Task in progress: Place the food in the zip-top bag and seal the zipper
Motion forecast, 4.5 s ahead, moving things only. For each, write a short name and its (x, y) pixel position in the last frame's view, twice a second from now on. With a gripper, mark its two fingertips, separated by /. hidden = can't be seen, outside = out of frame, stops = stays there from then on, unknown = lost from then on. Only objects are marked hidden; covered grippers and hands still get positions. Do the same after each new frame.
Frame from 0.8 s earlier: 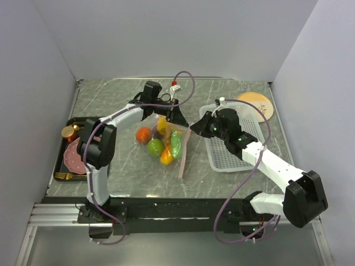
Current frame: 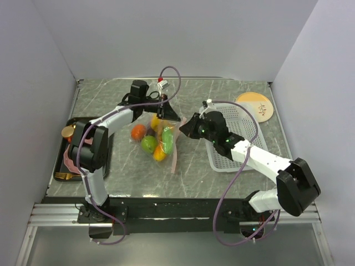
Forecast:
clear zip-top bag: (160, 140) (159, 137) (158, 134) (157, 132) (163, 136) (169, 139) stops
round green fruit: (149, 144) (148, 141) (148, 139) (148, 138) (152, 139) (155, 141) stops
yellow-orange mango: (160, 152) (159, 149) (159, 146) (159, 144) (165, 146) (170, 148) stops
green cucumber: (168, 140) (165, 136) (165, 134) (165, 132) (173, 141) (181, 150) (181, 149) (182, 148) stops
yellow lemon: (156, 122) (155, 120) (153, 117) (151, 115) (158, 117) (163, 119) stops
dark purple fruit: (151, 132) (150, 129) (149, 127) (148, 126) (151, 123) (154, 121) (154, 121) hidden hidden hidden
knobbly golden-brown food: (163, 129) (162, 125) (160, 123) (159, 121) (168, 126) (175, 130) (176, 130) (177, 129) stops
robot's left gripper: (180, 119)/(180, 119) (177, 114)/(177, 114) (174, 110)/(174, 110) (172, 107)/(172, 107) (177, 115)/(178, 115) (177, 109)/(181, 109) (173, 129)/(178, 129) (172, 129)/(177, 130) (173, 129)/(178, 130) (174, 135)/(185, 137)
robot's right gripper: (180, 129)/(181, 129) (177, 137)/(177, 137) (175, 147)/(176, 147) (175, 163)/(176, 163) (180, 167)/(181, 167) (190, 159)/(196, 160) (190, 143)/(190, 143) (193, 144)/(193, 144) (197, 137)/(197, 137) (201, 130)/(212, 133)

